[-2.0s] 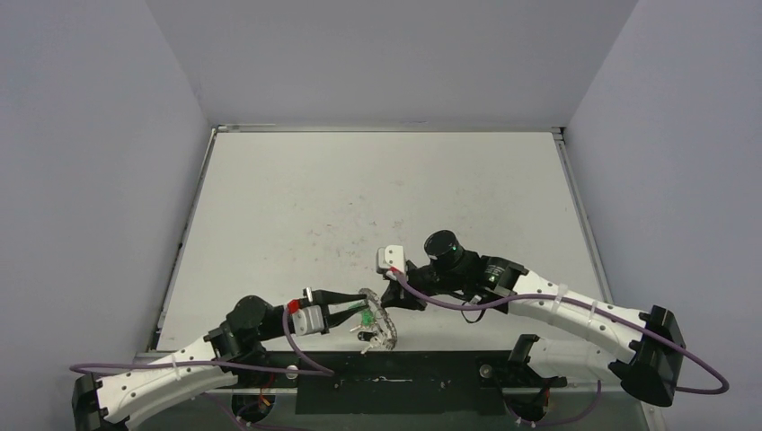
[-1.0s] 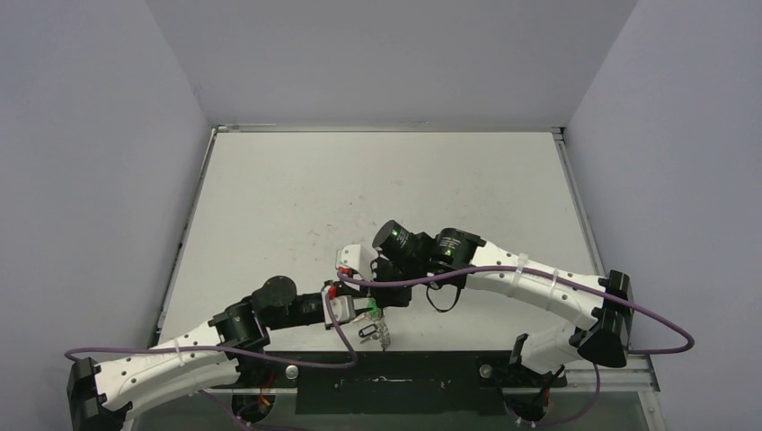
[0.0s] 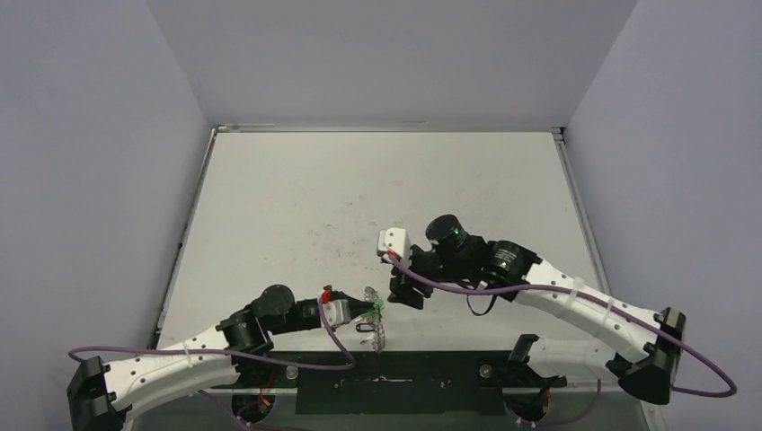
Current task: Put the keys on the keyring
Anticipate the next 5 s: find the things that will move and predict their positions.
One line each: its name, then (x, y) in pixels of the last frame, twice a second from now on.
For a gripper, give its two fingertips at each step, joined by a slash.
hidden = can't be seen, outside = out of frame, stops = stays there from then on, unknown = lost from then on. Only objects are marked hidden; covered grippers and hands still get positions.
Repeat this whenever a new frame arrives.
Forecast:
robot's left gripper: (376, 307)/(376, 307) (376, 305)/(376, 305) (375, 304)/(375, 304) (375, 304)/(375, 304) (374, 303)/(374, 303) (374, 303)/(374, 303) (373, 303)/(373, 303) (367, 295)/(368, 300) (368, 291)/(370, 298) (374, 295)/(375, 302) (375, 299)/(375, 299)
robot's right gripper: (387, 299)/(390, 277) (385, 305)/(384, 292) (379, 303)/(379, 303) (379, 302)/(379, 302) (384, 304)/(384, 288) (376, 304)/(376, 291) (374, 300)/(374, 300) (381, 297)/(381, 297) (378, 294)/(378, 294) stops

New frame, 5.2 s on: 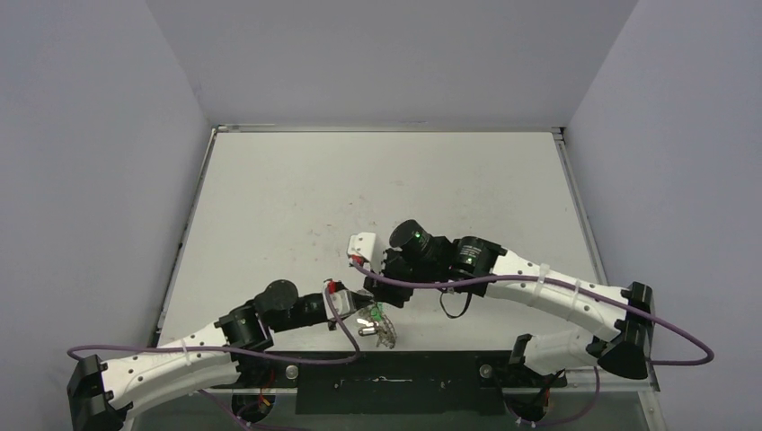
robot's left gripper: (373, 300)/(373, 300) (371, 301)/(371, 301) (370, 299)/(370, 299) (370, 300)/(370, 300) (369, 298)/(369, 298) (370, 293)/(370, 293) (373, 296)/(373, 296) (373, 298)/(373, 298) (373, 298)/(373, 298) (370, 295)/(371, 299) (365, 284)/(368, 293)
robot's right gripper: (374, 297)/(377, 284) (380, 305)/(380, 293) (375, 301)/(375, 300) (374, 302)/(374, 301) (379, 303)/(382, 280) (389, 285)/(399, 254) (383, 292)/(384, 272) (376, 303)/(375, 295) (374, 299)/(374, 299) stops

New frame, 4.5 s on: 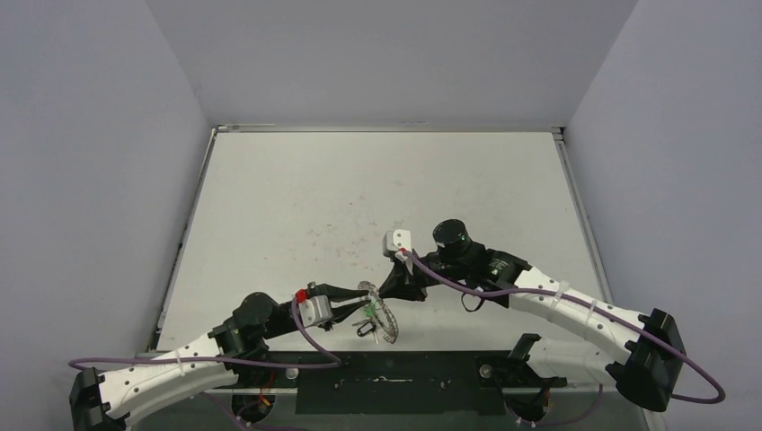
robot's right gripper: (378, 294)/(378, 294) (374, 296)/(374, 296) (377, 300)/(377, 300) (375, 300)/(375, 300) (375, 299)/(375, 299) (375, 299)/(375, 299) (382, 292)/(385, 276) (374, 303)/(374, 289) (373, 300)/(373, 300) stops

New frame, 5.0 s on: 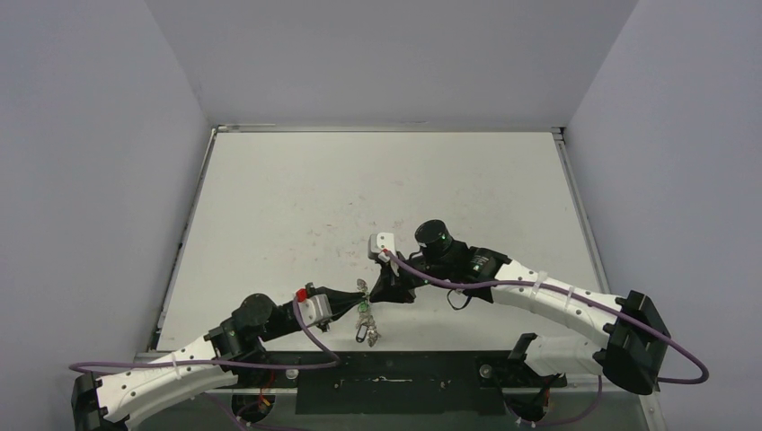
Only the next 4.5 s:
large metal keyring: (368, 312) (367, 311) (368, 306) (379, 273) (386, 256) stops
key with green tag: (363, 308) (364, 306) (364, 304) (362, 294) (361, 287) stops
key with black tag: (361, 333) (361, 333) (360, 330) (368, 306) (375, 293) stops
robot's left gripper: (366, 296)/(366, 296) (366, 296)/(366, 296) (367, 288)/(367, 288) (366, 226)/(372, 231) (276, 204)/(310, 206) (250, 239)/(282, 238) (248, 229)/(279, 228) stops
robot's right gripper: (370, 298)/(370, 298) (372, 297)/(372, 297) (384, 290)/(390, 271) (437, 239)/(460, 231) (481, 231)/(517, 232) (496, 237)/(530, 243) (492, 225)/(524, 230) stops

